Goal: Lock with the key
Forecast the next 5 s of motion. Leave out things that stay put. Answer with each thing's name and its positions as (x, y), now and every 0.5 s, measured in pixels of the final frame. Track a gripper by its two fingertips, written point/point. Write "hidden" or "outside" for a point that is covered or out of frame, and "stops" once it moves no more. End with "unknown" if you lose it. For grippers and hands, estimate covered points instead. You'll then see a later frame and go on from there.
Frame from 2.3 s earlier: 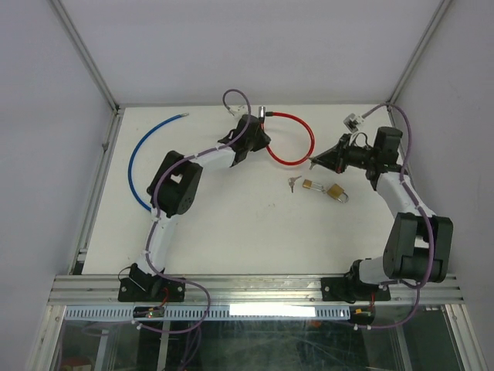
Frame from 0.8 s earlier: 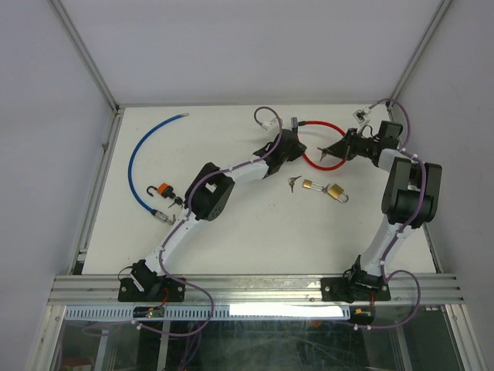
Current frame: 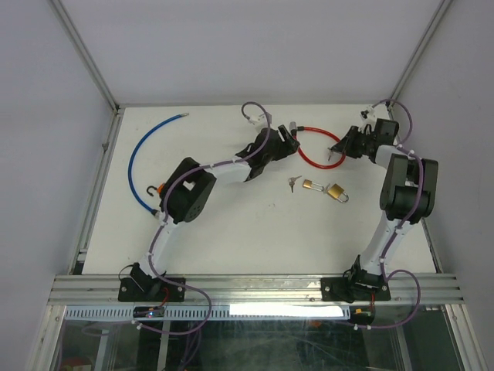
orange padlock: (161, 189) (161, 189) (161, 189) (161, 189) hidden hidden hidden (184, 150) (192, 131) (195, 124) (195, 124)
black-headed keys: hidden hidden hidden hidden (177, 202) (177, 202) (177, 202) (184, 179) (201, 139) (205, 131) (205, 131)
robot's left gripper: (286, 149)/(299, 144) (246, 164)/(262, 168) (212, 182)/(233, 182) (191, 194)/(211, 182) (175, 200)/(192, 179) (159, 203)/(172, 180) (158, 198)/(168, 183) (164, 190)/(167, 185) (171, 188)/(171, 187) (172, 170)/(184, 160) (186, 109)/(208, 109)
robot's right gripper: (332, 148)/(334, 149) (330, 150)/(336, 151) (292, 151)/(297, 144) (299, 178)/(304, 170) (299, 180)/(304, 171) (299, 180)/(304, 172) (298, 182)/(303, 174) stops

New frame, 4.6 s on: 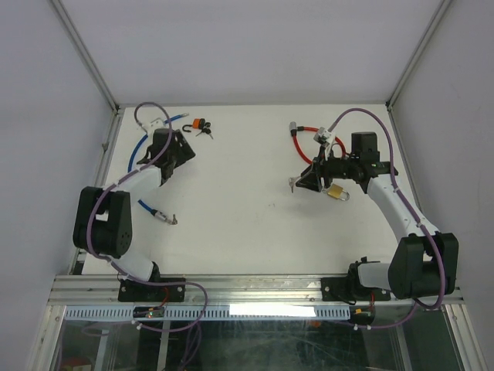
orange padlock: (195, 124) (195, 124) (195, 124) (195, 124) (195, 141) (210, 160) (225, 172) (233, 179) stops
black-headed keys: (205, 131) (205, 131) (205, 131) (205, 131) (208, 143) (225, 163) (242, 179) (251, 187) stops
robot's left gripper: (175, 160)/(191, 151) (187, 109)/(209, 110) (191, 117)/(208, 119) (194, 119)/(204, 119) (196, 132)/(205, 131) (219, 160)/(228, 160) (231, 173)/(244, 172) (223, 174)/(239, 174) (213, 185)/(230, 187) (212, 190)/(221, 191) (225, 179)/(229, 179)
robot's right gripper: (296, 183)/(301, 175) (296, 184)/(300, 175) (295, 186)/(299, 177) (295, 186)/(299, 178) (295, 186)/(299, 178) (292, 187)/(296, 179) (286, 189)/(290, 183) (283, 191)/(286, 186) (263, 181)/(267, 179) (246, 169)/(253, 166) (244, 171)/(250, 170)

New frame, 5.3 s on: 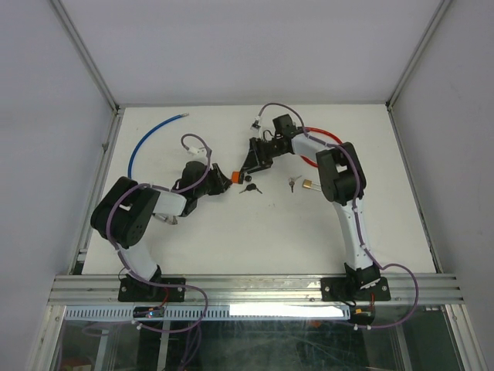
orange padlock: (233, 179) (233, 179) (232, 179) (232, 182) (239, 182) (247, 185) (256, 189) (259, 192) (261, 195) stops
black-headed keys: (251, 187) (251, 187) (251, 187) (251, 189) (257, 189) (266, 192) (277, 197) (279, 199) (282, 201) stops
robot's left gripper: (227, 182)/(231, 182) (226, 181)/(229, 181) (226, 180)/(229, 180) (223, 182)/(228, 181) (213, 181)/(226, 183) (219, 187)/(228, 196) (223, 194)/(228, 201) (236, 196)/(238, 200) (239, 194)/(242, 195) (234, 189)/(243, 204) (249, 193)/(252, 208)
robot's right gripper: (242, 172)/(248, 172) (237, 173)/(243, 175) (237, 175)/(241, 176) (238, 179)/(240, 179) (247, 180)/(248, 179) (258, 184)/(259, 183) (266, 187)/(266, 184) (271, 192)/(270, 188) (273, 194)/(272, 189) stops

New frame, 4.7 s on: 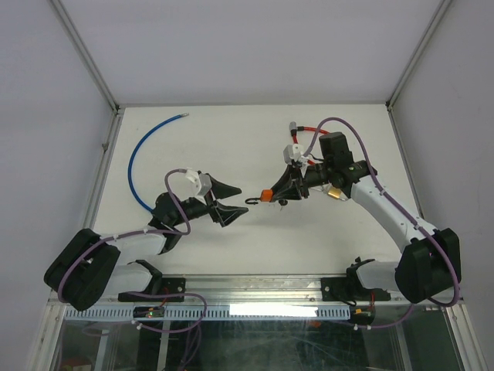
orange padlock: (262, 197) (262, 197) (261, 200) (261, 204) (261, 208) (260, 210) (259, 211) (259, 211) (259, 211) (261, 208) (264, 207)
black-headed keys: (283, 202) (282, 202) (281, 205) (278, 210) (276, 214) (276, 216) stops
robot's left gripper: (241, 191)/(248, 208) (251, 197)/(253, 208) (252, 198)/(253, 206) (254, 201)/(254, 203) (253, 207)/(253, 208) (252, 212)/(252, 213) (251, 211)/(252, 212) (251, 209)/(251, 210) (251, 209)/(251, 210) (258, 204)/(258, 205) (263, 203)/(263, 204)
robot's right gripper: (272, 196)/(271, 191) (272, 196)/(271, 191) (271, 196)/(271, 192) (272, 197)/(271, 192) (285, 199)/(283, 171) (277, 218)/(270, 193) (268, 219)/(265, 207) (265, 217)/(263, 209) stops

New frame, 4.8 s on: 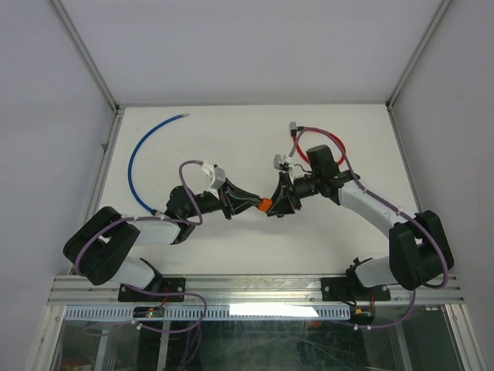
orange padlock: (262, 204) (266, 213) (269, 219) (273, 218) (277, 217) (280, 224) (291, 254) (276, 244) (273, 236) (270, 228) (268, 227)
black-headed keys: (279, 214) (279, 226) (280, 232) (283, 231) (287, 230) (292, 232) (311, 259) (292, 240) (289, 232) (287, 225) (283, 223)
robot's left gripper: (261, 200)/(261, 201) (268, 210)/(268, 211) (271, 215)/(271, 217) (274, 215)/(275, 216) (278, 214)/(278, 215) (281, 224)/(281, 225) (284, 266)/(284, 267) (271, 255)/(271, 256) (267, 237)/(267, 239) (264, 234)/(265, 235) (263, 232)/(263, 233)
robot's right gripper: (265, 213)/(265, 208) (268, 223)/(267, 219) (268, 228)/(268, 224) (272, 225)/(273, 220) (275, 221)/(276, 216) (277, 230)/(279, 226) (271, 220)/(271, 219) (275, 191)/(275, 182) (286, 221)/(278, 193) (281, 227)/(276, 212) (276, 229)/(273, 220)

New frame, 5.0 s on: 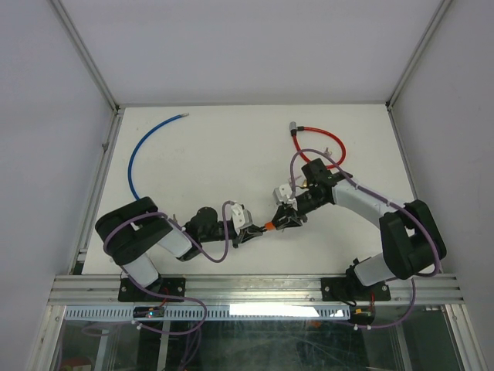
orange padlock: (268, 226) (266, 229) (261, 230) (258, 231) (257, 226) (257, 216) (259, 202) (259, 200) (259, 202) (259, 205) (261, 207)
black-headed keys: (283, 223) hidden (274, 231) hidden hidden (276, 221) (279, 210) (279, 209) (277, 211) (274, 216) (273, 219)
robot's left gripper: (263, 232)/(263, 233) (261, 235)/(262, 236) (255, 234)/(256, 235) (253, 235)/(254, 236) (252, 233)/(252, 234) (245, 211)/(251, 226) (236, 194)/(242, 206) (246, 195)/(248, 200) (247, 199)/(248, 200) (247, 201)/(248, 202) (255, 201)/(255, 202)
robot's right gripper: (275, 228)/(273, 221) (273, 231)/(271, 226) (265, 232)/(264, 227) (262, 235)/(261, 230) (262, 233)/(262, 228) (264, 218)/(263, 214) (265, 204)/(264, 200) (266, 202)/(265, 198) (265, 205)/(264, 201) (263, 214)/(260, 202) (261, 213)/(257, 187)

